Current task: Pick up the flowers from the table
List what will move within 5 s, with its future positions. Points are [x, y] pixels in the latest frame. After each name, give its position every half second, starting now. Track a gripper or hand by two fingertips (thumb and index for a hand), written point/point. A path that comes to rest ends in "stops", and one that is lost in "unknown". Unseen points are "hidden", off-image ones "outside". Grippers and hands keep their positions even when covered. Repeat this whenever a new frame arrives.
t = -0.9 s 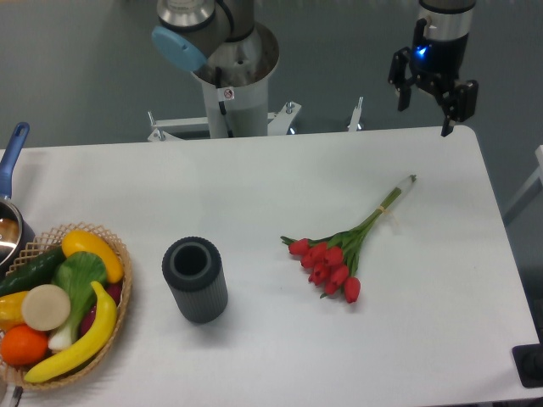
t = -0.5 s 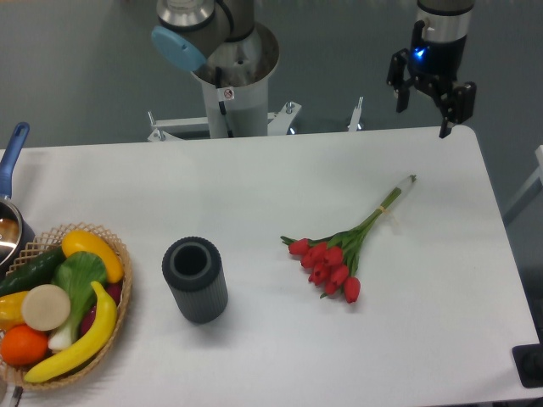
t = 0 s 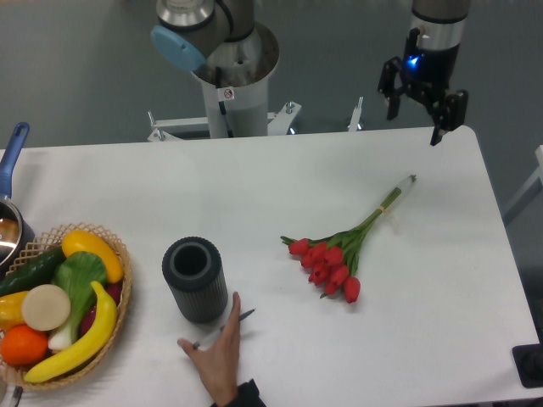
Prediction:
dark gray ribbed vase: [195, 280] [193, 277] [200, 279] [207, 281] stops
gray pen: [223, 328] [221, 305] hidden hidden hidden hidden hidden hidden hidden hidden hidden
human hand: [180, 342]/[236, 293] [182, 314]/[227, 276] outside outside outside outside outside outside outside outside outside
gripper: [435, 142]/[395, 118] [422, 163]/[378, 143] [405, 197]/[366, 175] [393, 215]/[357, 191] [390, 234]/[356, 208] [389, 232]/[356, 206] [381, 228]/[358, 210] [378, 227]/[361, 213] [377, 226]/[363, 215] [377, 226]/[365, 217] [374, 225]/[367, 219]

